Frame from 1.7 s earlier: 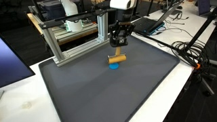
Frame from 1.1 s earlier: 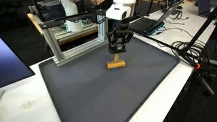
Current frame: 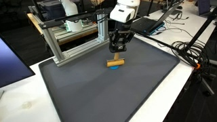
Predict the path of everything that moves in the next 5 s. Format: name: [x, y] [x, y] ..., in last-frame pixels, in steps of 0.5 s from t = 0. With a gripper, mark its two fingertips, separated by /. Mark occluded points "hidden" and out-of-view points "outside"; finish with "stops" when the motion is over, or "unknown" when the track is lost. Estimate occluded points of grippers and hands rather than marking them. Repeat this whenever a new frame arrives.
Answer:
gripper: [115, 49]/[121, 49] [115, 49]/[121, 48] [114, 49]/[121, 48] [114, 49]/[121, 49] [115, 50]/[122, 50] [115, 50]/[122, 50] [115, 51]/[122, 51] [115, 51]/[122, 51] stops

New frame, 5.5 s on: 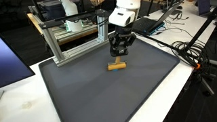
wooden dough roller: [118, 62] [117, 62] [117, 61] [117, 61] [117, 61] [117, 61] [116, 60] [114, 58] [108, 54] [108, 54] [107, 45]
gripper: [116, 53]/[123, 52] [116, 53]/[122, 51] [116, 53]/[122, 51] [116, 53]/[122, 51] [116, 53]/[122, 51] [116, 53]/[122, 51] [116, 52]/[122, 51] [115, 51]/[121, 50] [110, 49]/[115, 47] [108, 47]/[114, 46] [104, 35]/[111, 33]

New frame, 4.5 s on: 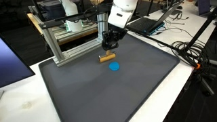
wooden dough roller: [108, 54] [107, 44] [101, 35] [99, 31] [96, 28] [94, 25] [94, 24] [93, 24] stops
gripper: [107, 47]/[114, 45] [104, 34]/[111, 32] [98, 23]/[105, 22] [96, 15]/[103, 15] [92, 13]/[98, 13] [90, 12]/[96, 12] [90, 12]/[95, 12] [88, 12]/[94, 11] [87, 11]/[98, 8] [87, 10]/[98, 8] [85, 10]/[97, 9]

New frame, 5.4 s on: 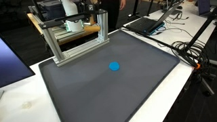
gripper: [85, 9]/[98, 9] [85, 8]/[98, 8] [82, 4]/[96, 4] outside outside [97, 3]/[110, 2] [99, 7]/[110, 6] [98, 6]/[109, 5] [99, 8]/[109, 6] [97, 8]/[105, 6] [95, 8]/[103, 5]

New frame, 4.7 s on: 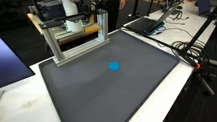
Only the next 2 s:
gripper: [95, 8]/[104, 5] [96, 7]/[104, 4] [100, 6]/[107, 2] [105, 5]/[116, 1] outside

